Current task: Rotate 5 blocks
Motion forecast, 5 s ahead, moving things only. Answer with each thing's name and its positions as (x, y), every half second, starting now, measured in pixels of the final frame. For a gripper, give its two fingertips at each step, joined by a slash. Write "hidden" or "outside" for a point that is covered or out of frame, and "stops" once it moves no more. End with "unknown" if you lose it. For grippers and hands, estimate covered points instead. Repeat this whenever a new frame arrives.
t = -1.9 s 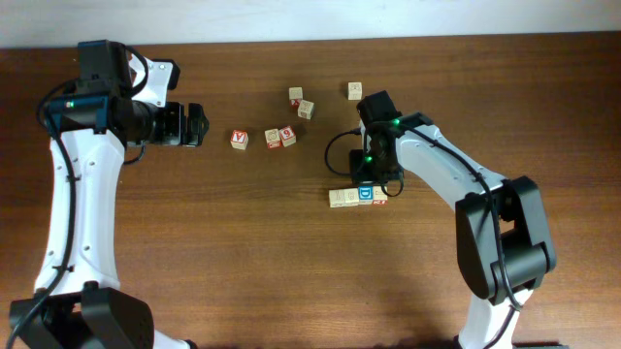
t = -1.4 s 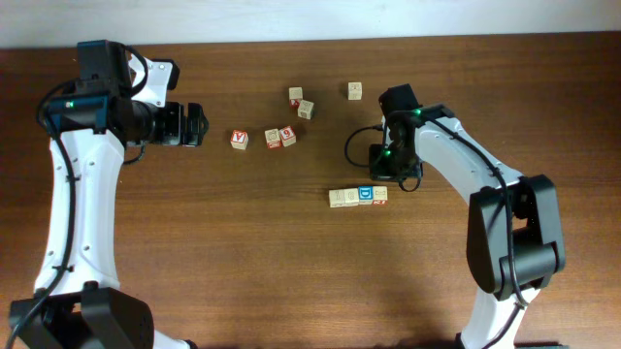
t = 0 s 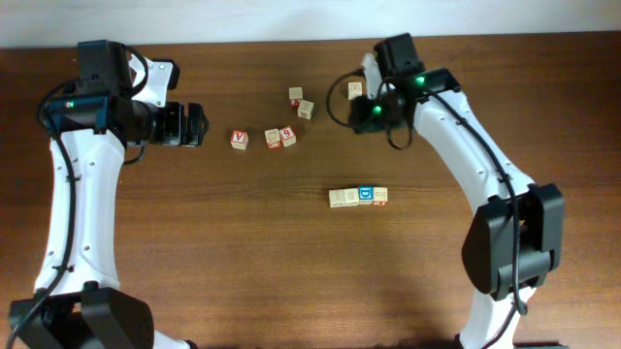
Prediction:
red 9 block: (287, 137) (287, 137) hidden hidden hidden hidden hidden (313, 199) stops
robot's right gripper: (346, 119)/(366, 116) (274, 119)/(296, 111) (280, 132)/(299, 126) (281, 133)/(299, 126) (279, 138)/(299, 129) (287, 139)/(295, 135) (306, 177)/(315, 175) (303, 198)/(317, 194) (296, 182)/(311, 178) (306, 191)/(312, 189) (293, 190)/(299, 187)

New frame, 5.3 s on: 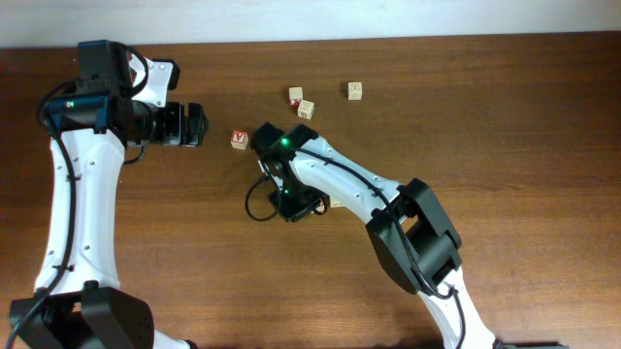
robot's right gripper: (295, 219)/(300, 215) (305, 207)/(310, 203) (308, 201)/(314, 198) (323, 172)/(327, 171) (322, 180)/(322, 180) (325, 186)/(325, 186) (327, 189)/(327, 189) (324, 188)/(325, 188) (320, 182)/(321, 182) (421, 122)/(422, 122) (431, 152)/(431, 152)

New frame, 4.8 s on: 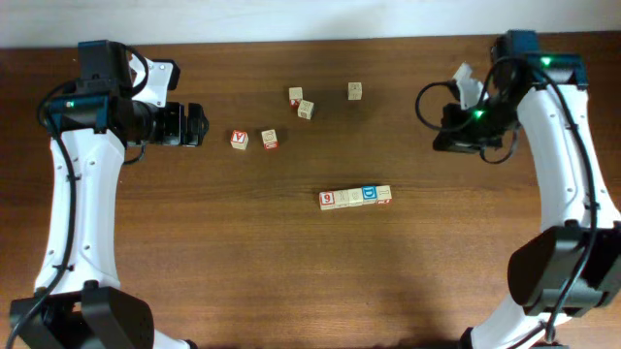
red 9 block: (327, 200) (327, 200) (327, 200) (327, 200) (318, 201) (306, 199) (304, 199) (304, 199) (304, 199) (306, 199) (311, 201)
plain wooden I block: (342, 199) (342, 199) (342, 199) (342, 199) (333, 200) (320, 199) (318, 199) (318, 199) (318, 199) (321, 199) (326, 201)
plain wooden block with round mark: (355, 198) (355, 198) (355, 198) (355, 198) (347, 199) (335, 199) (333, 199) (333, 199) (333, 199) (335, 199) (340, 201)
blue D block: (370, 195) (370, 195) (370, 195) (370, 195) (361, 197) (349, 199) (347, 199) (347, 199) (347, 199) (350, 199) (354, 200)
wooden block with red side: (384, 195) (384, 195) (384, 195) (384, 195) (376, 197) (363, 200) (361, 201) (361, 201) (361, 201) (364, 201) (368, 202)
robot's left gripper: (161, 120)/(209, 123) (174, 112)/(217, 116) (296, 168)/(296, 168) (294, 173)/(294, 173) (288, 179)/(288, 179) (289, 185)/(289, 185) (292, 187)/(292, 187) (288, 183)/(288, 183) (293, 195)/(293, 195) (297, 198)/(297, 198) (302, 198)/(302, 198)
robot's right gripper: (434, 144)/(434, 145) (453, 141)/(453, 141) (430, 170)/(430, 170) (403, 187)/(403, 187) (386, 200)/(386, 200) (374, 202)/(374, 202) (370, 193)/(371, 193) (387, 183)/(387, 183) (383, 186)/(383, 186) (383, 189)/(383, 189) (383, 192)/(383, 192)

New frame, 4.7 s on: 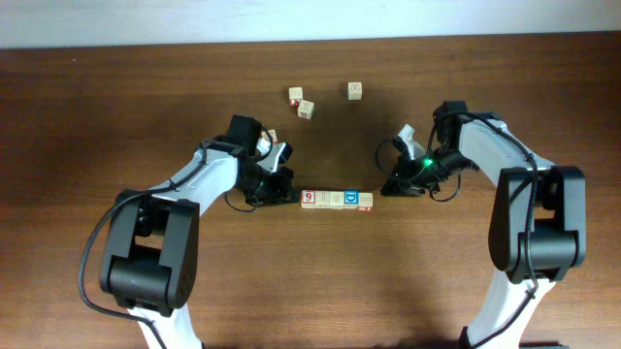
robot's right gripper: (383, 192)/(383, 192) (383, 192)/(383, 192) (383, 196)/(383, 196) (384, 196)/(384, 196) (381, 205)/(381, 205) stops

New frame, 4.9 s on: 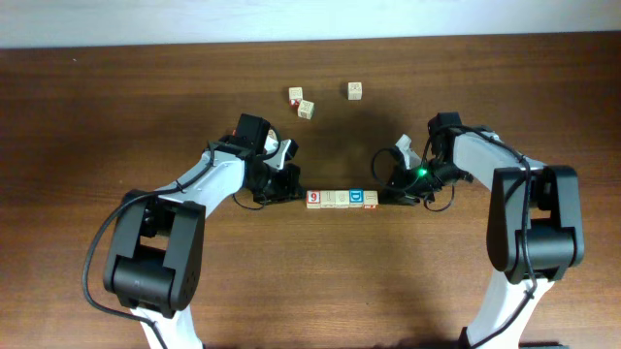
blue D block: (356, 199) (356, 199) (355, 199) (354, 200) (362, 197) (370, 194) stops
wooden block with red side: (371, 200) (371, 200) (370, 200) (369, 201) (392, 194) (414, 188) (414, 188) (400, 198) (394, 201) (391, 198) (385, 196)
robot's right gripper: (379, 201)/(380, 201) (379, 201)/(380, 201) (378, 201)/(378, 201) (378, 202)/(378, 202) (378, 193)/(378, 193) (394, 180)/(394, 180) (426, 177)/(426, 177) (388, 190)/(388, 190) (401, 203)/(402, 203) (402, 203)/(402, 203) (392, 198)/(392, 198)

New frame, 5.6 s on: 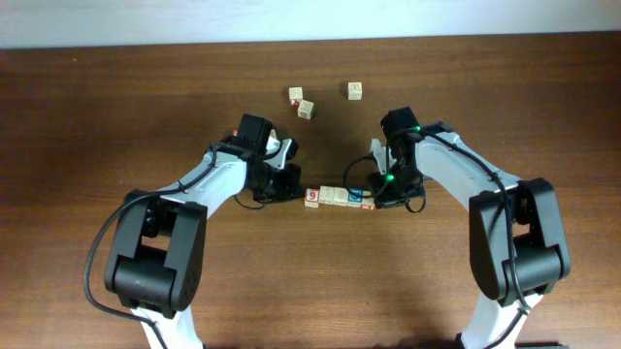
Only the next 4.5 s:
robot's left gripper: (302, 194)/(302, 194) (286, 192)/(286, 192) (307, 209)/(307, 209) (305, 205)/(305, 205) (308, 208)/(308, 208) (310, 205)/(310, 205) (309, 204)/(309, 204) (288, 181)/(288, 181) (298, 194)/(298, 194) (302, 192)/(302, 192)
robot's right gripper: (378, 205)/(379, 205) (382, 198)/(382, 197) (400, 193)/(402, 193) (401, 195)/(403, 195) (401, 195)/(403, 195) (401, 195)/(403, 195) (401, 195)/(403, 195) (398, 194)/(400, 194) (398, 197)/(400, 197) (384, 195)/(384, 195)

